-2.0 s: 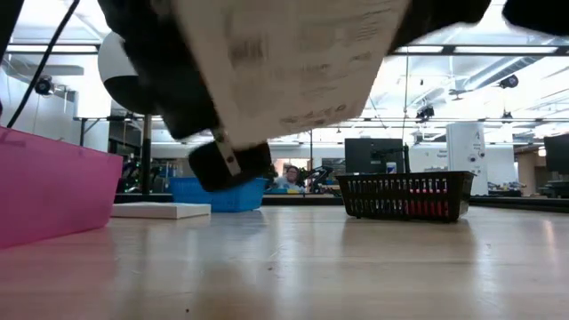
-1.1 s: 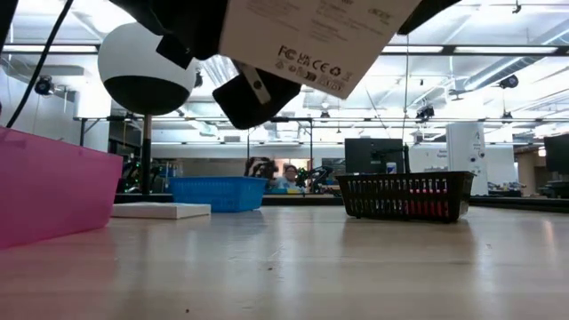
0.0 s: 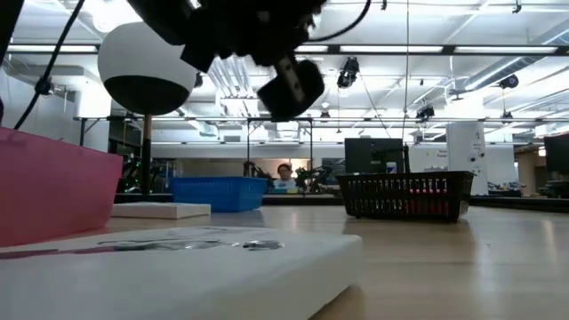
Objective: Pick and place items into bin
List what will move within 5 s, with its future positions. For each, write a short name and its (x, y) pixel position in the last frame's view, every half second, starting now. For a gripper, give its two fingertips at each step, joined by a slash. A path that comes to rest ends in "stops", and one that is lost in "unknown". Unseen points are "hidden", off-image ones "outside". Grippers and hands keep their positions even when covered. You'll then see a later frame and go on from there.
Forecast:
robot's left gripper: outside (295, 47)/(295, 47) outside outside outside outside outside outside outside outside outside
robot's right gripper: outside outside outside outside outside/(275, 23) (359, 136)/(256, 164) (204, 87)/(163, 105) (153, 102)/(118, 119) (114, 164)/(88, 167) (290, 186)/(255, 207) outside

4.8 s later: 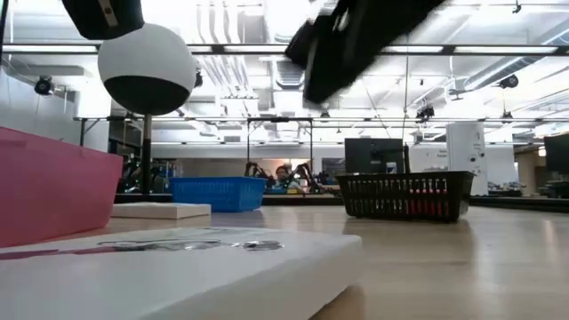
pink plastic bin: (52, 187) (52, 187) (52, 187) (47, 187) (41, 188) stops
robot's left gripper: outside outside (181, 76)/(193, 24) (162, 133)/(188, 80) (135, 175)/(159, 136) (138, 181)/(177, 102) (159, 133)/(208, 54) (147, 211)/(196, 158) (102, 229)/(140, 187) (112, 248)/(156, 202) (105, 273)/(141, 247)
robot's right gripper: (356, 69)/(315, 108) outside (425, 20)/(422, 35) (430, 23)/(426, 34) (432, 29)/(427, 38) (432, 29)/(427, 38) (436, 41)/(431, 48) (438, 46)/(433, 52) stops

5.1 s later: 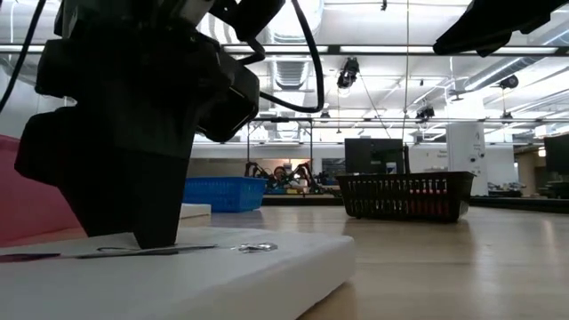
white card reader box: (149, 273) (151, 267) (162, 162) (254, 78) (323, 40) (326, 54) (314, 65) (283, 86) (254, 119) (228, 138) (214, 171)
robot's left gripper: (107, 284)/(136, 265) (115, 280)/(116, 279) (153, 217)/(153, 217) (278, 81)/(278, 81) (308, 36)/(308, 36) (310, 48)/(310, 48) (301, 55)/(301, 55) (281, 71)/(281, 71) (266, 97)/(266, 97) (243, 120)/(243, 120) (232, 147)/(232, 147)
robot's right gripper: (438, 47)/(434, 52) (437, 47)/(434, 51) (437, 47)/(434, 50) (438, 45)/(435, 49) outside/(430, 15) outside/(406, 20) outside/(395, 30) outside/(388, 38) (378, 27)/(392, 53) (382, 30)/(398, 54) (383, 31)/(398, 53)

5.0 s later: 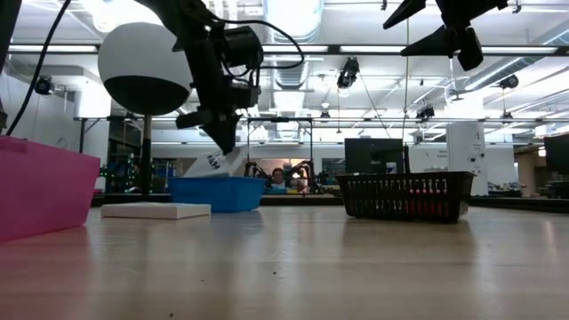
robot's left gripper: (232, 147)/(232, 147) (231, 153)/(230, 154) (232, 160)/(226, 163) (244, 119)/(244, 120) (193, 122)/(191, 116) (180, 148)/(172, 143) (171, 177)/(160, 174) (171, 193)/(161, 192) (164, 210)/(153, 207) (158, 216)/(153, 215) (155, 220)/(155, 220)
robot's right gripper: (383, 31)/(398, 53) (383, 31)/(398, 53) (383, 31)/(397, 53) (382, 32)/(397, 52) (381, 29)/(389, 42) (386, 39)/(394, 50) stops

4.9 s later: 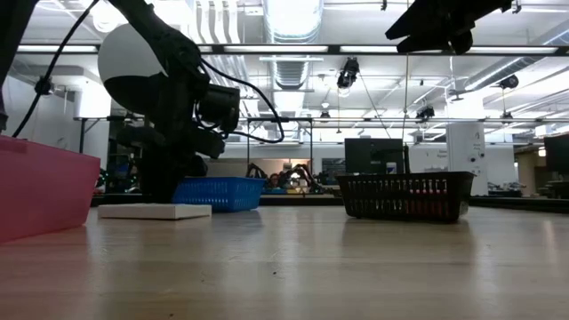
robot's left gripper: (154, 221)/(154, 221) (164, 204)/(164, 204) (161, 187)/(161, 187) (175, 158)/(175, 158) (177, 165)/(175, 163) (182, 192)/(166, 184) (162, 229)/(147, 222) (169, 212)/(169, 212) (172, 193)/(172, 192) (171, 175)/(171, 175) (170, 171)/(170, 171)
robot's right gripper: (385, 39)/(394, 50) (385, 39)/(394, 50) (385, 39)/(394, 50) (385, 39)/(394, 50) (386, 40)/(394, 51) (386, 40)/(394, 51) (385, 39)/(394, 50) (385, 39)/(394, 50) (386, 39)/(394, 50) (385, 39)/(394, 50) (372, 62)/(381, 81)

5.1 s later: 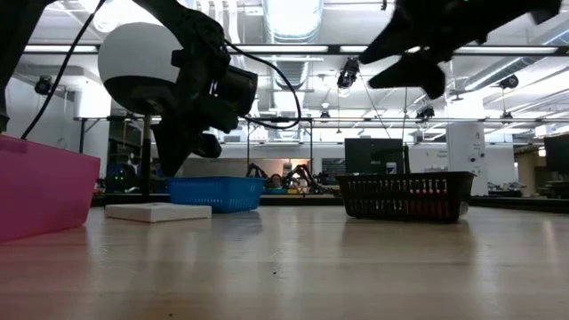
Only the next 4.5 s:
flat white box: (158, 212) (158, 212) (158, 212) (158, 212) (158, 212) (158, 212) (159, 211) (165, 210) (170, 212) (171, 211)
robot's left gripper: (169, 171)/(169, 171) (149, 171)/(149, 171) (127, 183)/(127, 183) (134, 183)/(134, 183) (140, 183)/(140, 183) (140, 182)/(140, 182) (135, 195)/(135, 195) (129, 211)/(129, 211) (124, 224)/(124, 224) (125, 226)/(125, 226)
robot's right gripper: (361, 65)/(369, 86) (272, 79)/(283, 97) (229, 111)/(239, 113) (201, 162)/(204, 151) (191, 173)/(190, 155) (192, 175)/(190, 156) (194, 185)/(188, 163) (196, 192)/(189, 170) (208, 216)/(195, 192) (194, 219)/(182, 194)

